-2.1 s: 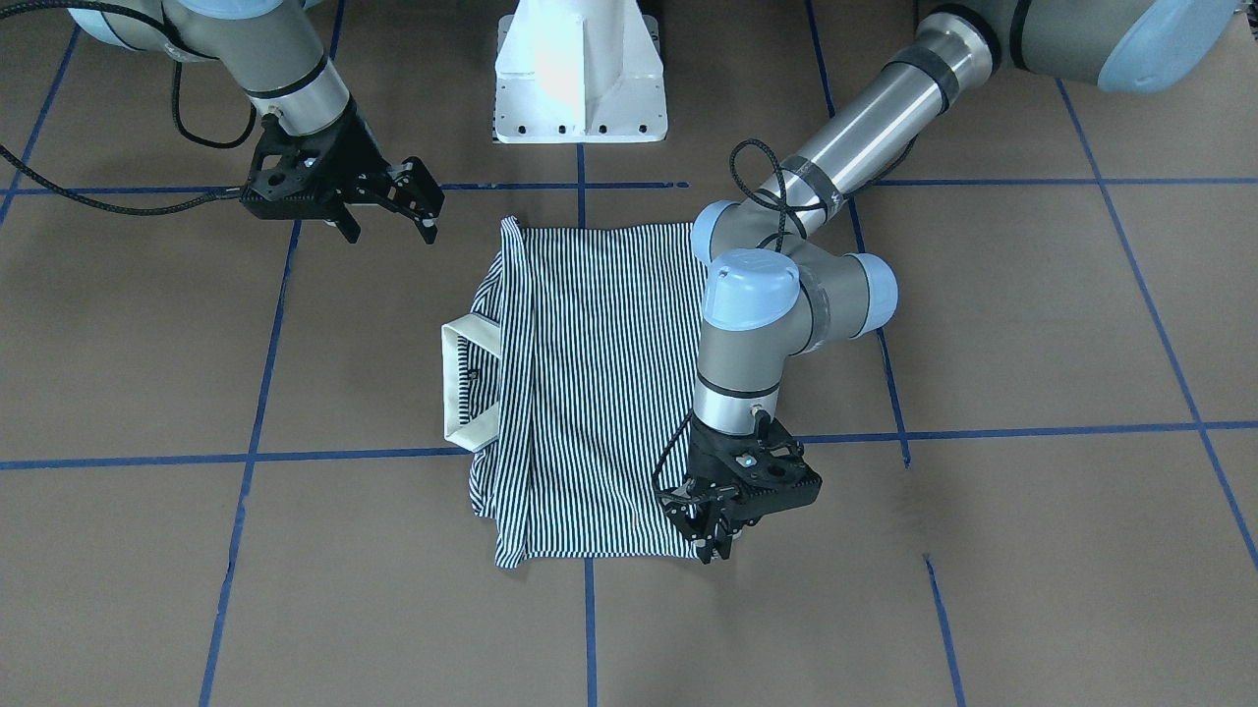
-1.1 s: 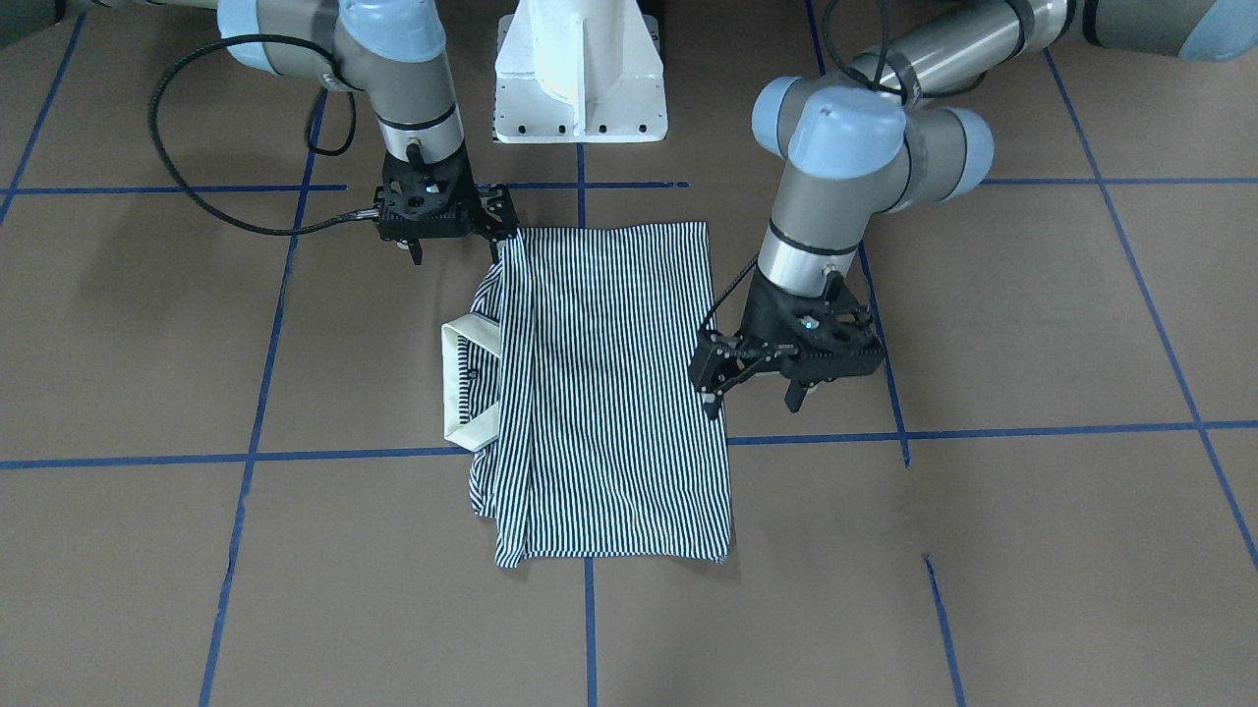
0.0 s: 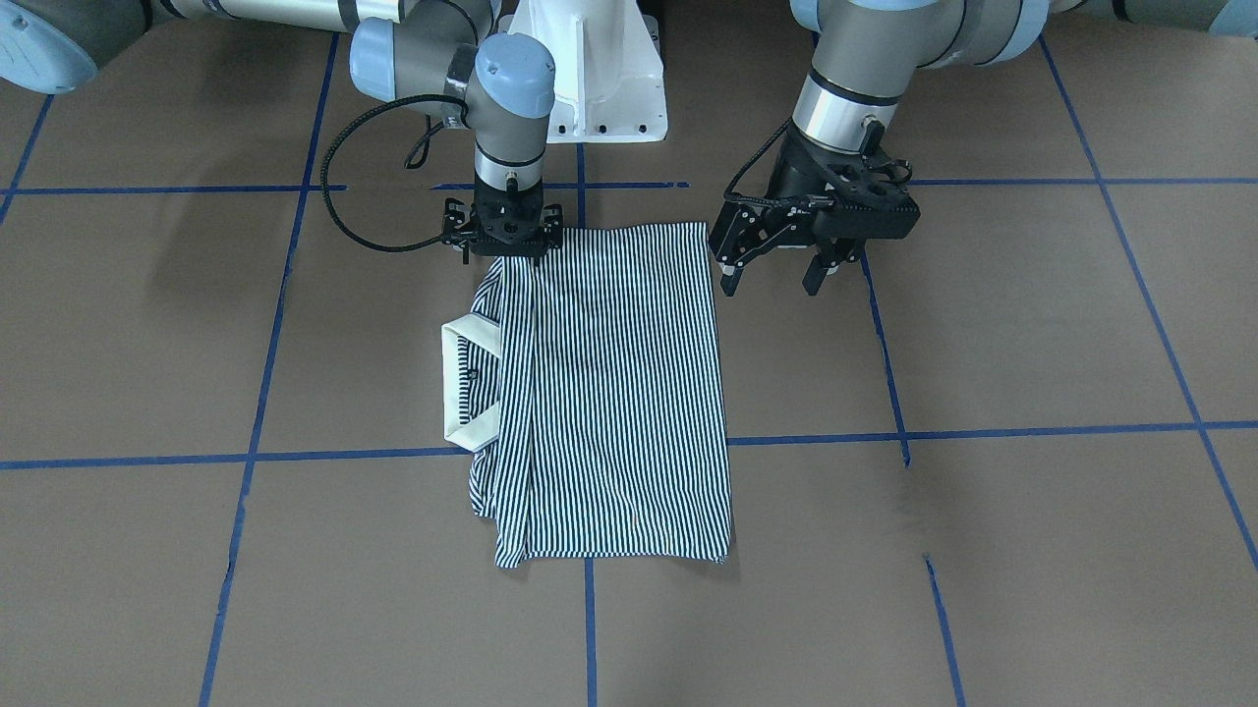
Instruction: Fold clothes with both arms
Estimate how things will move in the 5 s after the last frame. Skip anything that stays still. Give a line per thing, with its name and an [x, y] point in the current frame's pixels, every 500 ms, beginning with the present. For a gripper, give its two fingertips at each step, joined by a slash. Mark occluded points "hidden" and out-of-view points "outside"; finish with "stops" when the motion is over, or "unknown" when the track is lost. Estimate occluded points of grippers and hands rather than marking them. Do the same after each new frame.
robot's left gripper: [805, 292]/[729, 292] [804, 291]/[728, 291] [795, 286]/[719, 286] [781, 277]/[706, 276] [786, 279]/[712, 278] [788, 279]/[714, 279] [787, 274]/[713, 272] [785, 271]/[710, 269] [783, 270]/[708, 267] [798, 271]/[722, 268] [840, 257]/[763, 253]
robot's right gripper: [534, 264]/[470, 262] [525, 260]/[461, 258] [498, 268]/[433, 267] [431, 272]/[362, 273] [496, 304]/[427, 309] [522, 322]/[455, 327] [516, 321]/[450, 326] [479, 335]/[410, 339] [417, 355]/[340, 361] [514, 423]/[436, 435] [539, 443]/[465, 457]

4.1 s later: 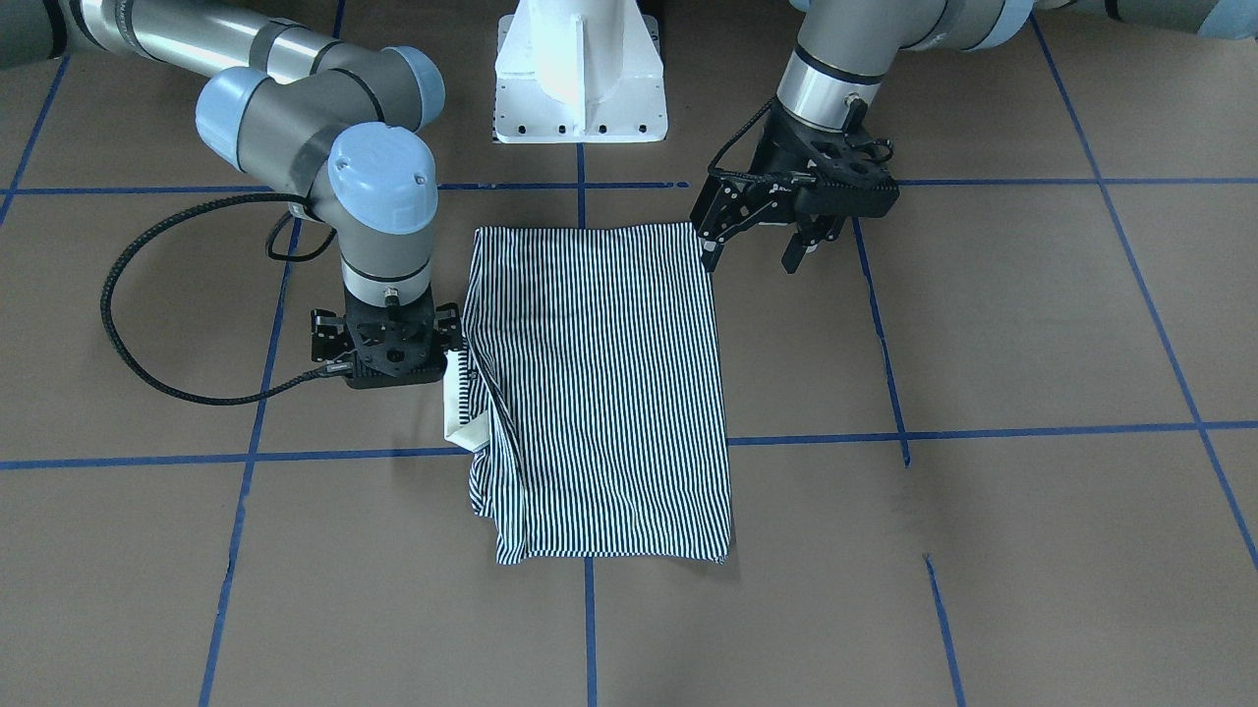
robot's left gripper: [784, 270]/[709, 268] [811, 268]/[735, 265] [843, 255]/[766, 252] [845, 255]/[768, 252] [842, 254]/[766, 251] [839, 253]/[762, 249] [835, 249]/[759, 244] stops
robot's right gripper: [434, 369]/[354, 376] [530, 437]/[454, 449] [536, 443]/[463, 457] [520, 440]/[449, 455] [491, 450]/[419, 466] [401, 487]/[318, 509] [438, 492]/[351, 515] [491, 471]/[411, 491] [504, 484]/[429, 505] [500, 500]/[425, 523] [452, 517]/[375, 543]

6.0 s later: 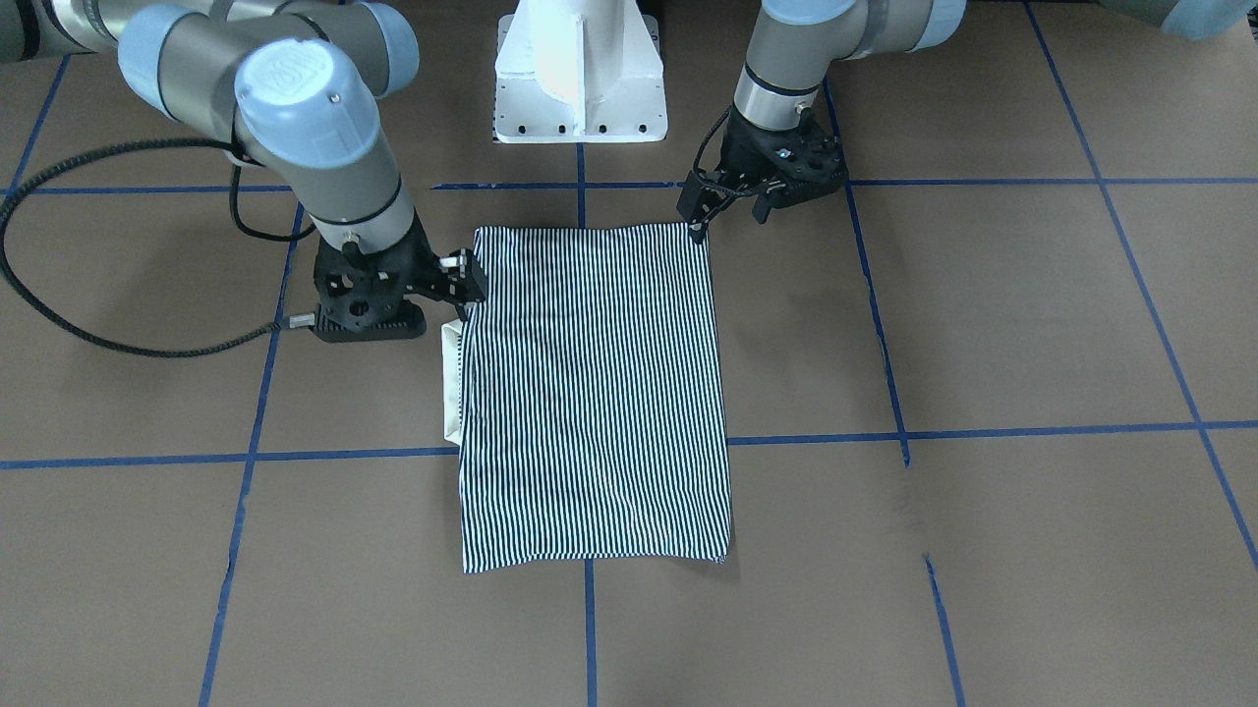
robot's left gripper: [755, 222]/[697, 239] [723, 221]/[673, 249] [719, 226]/[672, 254] [719, 224]/[672, 252] [717, 227]/[676, 253] [712, 231]/[679, 251] [694, 239]/[691, 241] [694, 229]/[693, 230] [693, 220]/[691, 221] [698, 226]/[697, 226] [701, 230]/[699, 230]
robot's right gripper: [464, 316]/[381, 321] [461, 257]/[384, 256] [468, 249]/[392, 248] [471, 248]/[394, 247] [473, 247]/[397, 246] [474, 246]/[398, 246] [473, 246]/[397, 245] [473, 247]/[397, 246] [481, 242]/[406, 240] [521, 230]/[456, 217] [547, 241]/[499, 209]

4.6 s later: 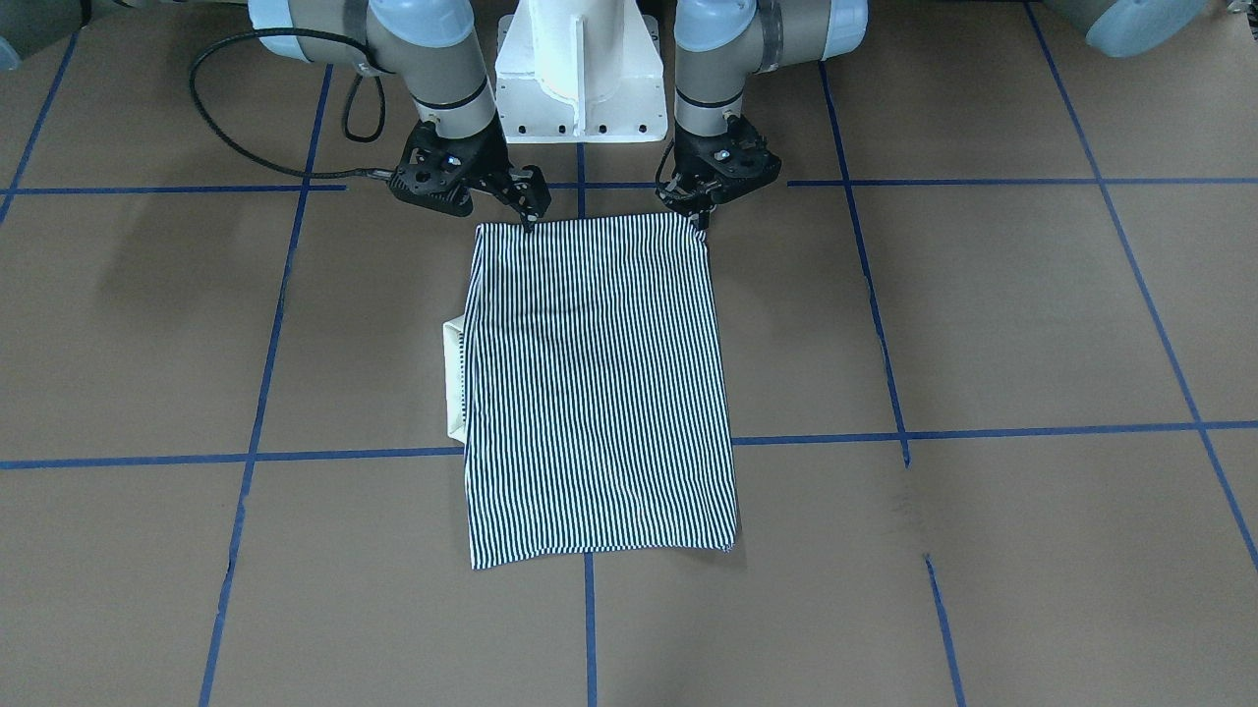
striped shirt with white collar: [596, 389] [596, 389] [596, 389] [596, 389] [596, 389] [594, 385] [591, 379] [592, 368] [598, 351] [603, 333] [606, 338]
robot's left gripper: [699, 227]/[698, 227] [701, 230]/[699, 230] [699, 227]/[697, 227] [697, 223]/[696, 224] [697, 223]/[695, 223] [696, 222]/[695, 223] [696, 222]/[695, 223] [694, 219]/[693, 219] [687, 178]/[686, 178] [691, 154]/[689, 155] [695, 172]/[694, 173]
robot's right gripper: [527, 229]/[464, 213] [552, 247]/[506, 212] [560, 259]/[522, 218] [547, 261]/[510, 219] [540, 259]/[503, 218] [536, 255]/[512, 228] [529, 248]/[521, 239] [532, 237]/[530, 235] [538, 218]/[536, 215] [540, 193]/[537, 191] [539, 213]/[537, 211]

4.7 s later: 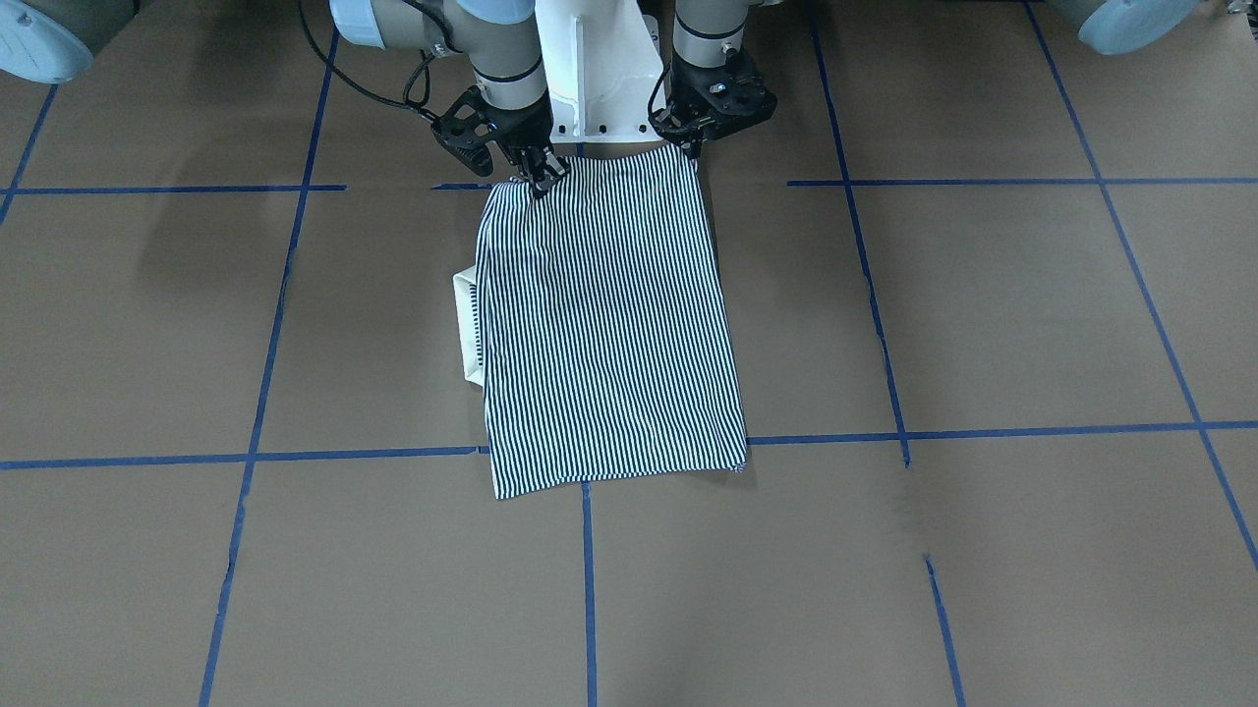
striped shirt with white collar: [605, 326] [607, 347] [608, 367] [610, 385] stops
robot's left gripper: [691, 156]/[690, 157] [700, 187]/[699, 187] [701, 214]/[699, 215] [732, 337]/[730, 338] [832, 452]/[795, 474] [851, 435]/[791, 466] [890, 417]/[827, 444] stops
robot's right gripper: [541, 197]/[539, 195] [539, 226]/[536, 225] [550, 265]/[547, 263] [565, 382]/[557, 377] [554, 510]/[510, 482] [566, 493]/[498, 460] [589, 419]/[514, 404] [568, 403]/[495, 400] [551, 407]/[481, 410] [558, 401]/[487, 406] [557, 389]/[488, 394]

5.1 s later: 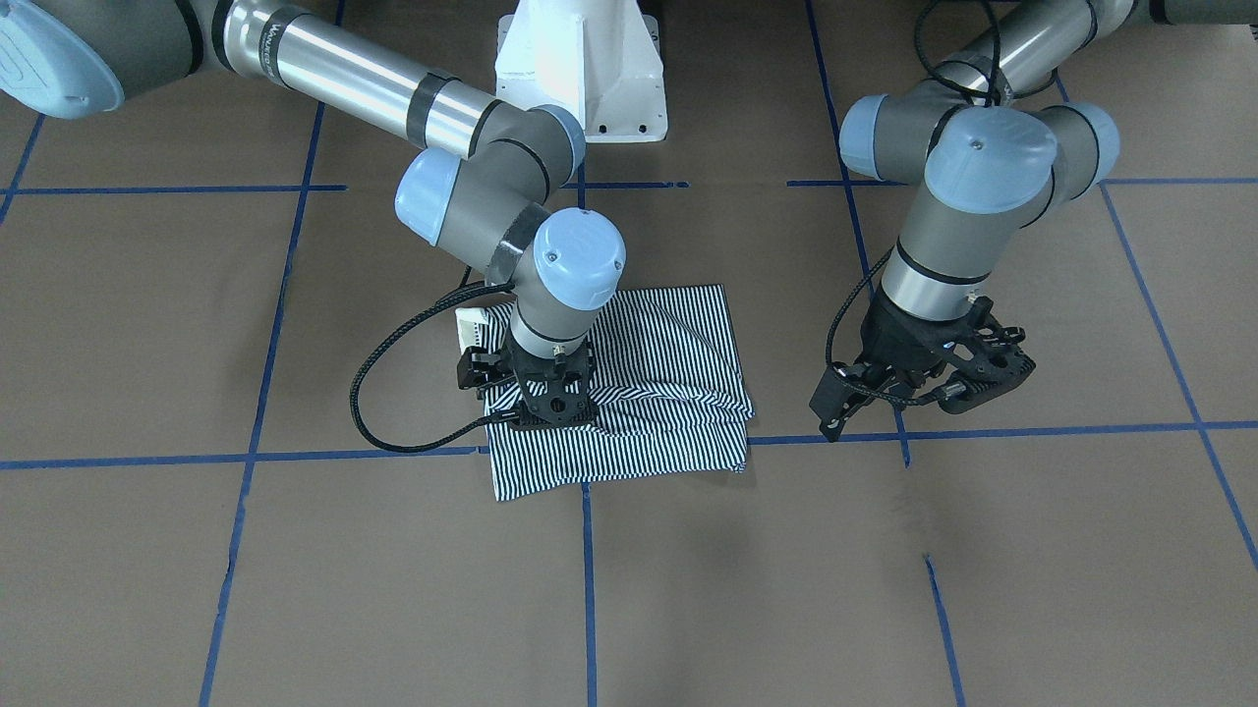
robot's left gripper: [892, 408]/[829, 435] [890, 407]/[827, 434] [882, 397]/[816, 419] [988, 394]/[908, 401] outside/[1202, 387] outside outside outside outside stops
robot's right gripper: [554, 391]/[484, 395] [506, 442]/[430, 447] [432, 500]/[342, 508] [202, 523]/[87, 539] outside outside outside outside outside outside outside

